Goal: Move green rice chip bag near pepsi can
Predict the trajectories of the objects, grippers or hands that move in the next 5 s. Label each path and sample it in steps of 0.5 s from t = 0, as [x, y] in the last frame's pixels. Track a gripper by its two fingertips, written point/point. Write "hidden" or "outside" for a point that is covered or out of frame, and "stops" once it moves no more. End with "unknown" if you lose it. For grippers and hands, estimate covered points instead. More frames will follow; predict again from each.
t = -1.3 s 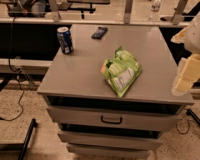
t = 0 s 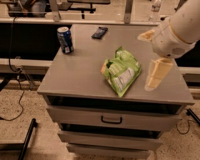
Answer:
green rice chip bag: [121, 71] [121, 71] [122, 71] [123, 71] [123, 71] [124, 70] [124, 69] [125, 68] [125, 68] [125, 68] [125, 66]
robot gripper: [148, 89]/[138, 38] [134, 88]/[121, 40] [124, 87]/[112, 45] [118, 86]/[107, 51] [116, 86]/[106, 53] [120, 85]/[110, 47] [125, 83]/[116, 43] [129, 82]/[121, 44] [130, 80]/[123, 48] [129, 77]/[124, 52] [129, 74]/[126, 54]

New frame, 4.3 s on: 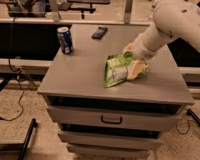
green rice chip bag: [125, 68] [125, 67] [123, 59] [119, 47] [111, 41] [100, 40] [92, 42] [87, 48] [85, 51] stops
robot gripper: [129, 78]/[123, 52] [129, 75]/[125, 54] [126, 67]/[124, 49] [122, 57]/[121, 40] [113, 51]/[114, 36] [103, 49]/[105, 35] [94, 51]/[96, 38] [89, 56]/[91, 43] [87, 59]/[90, 46] stops

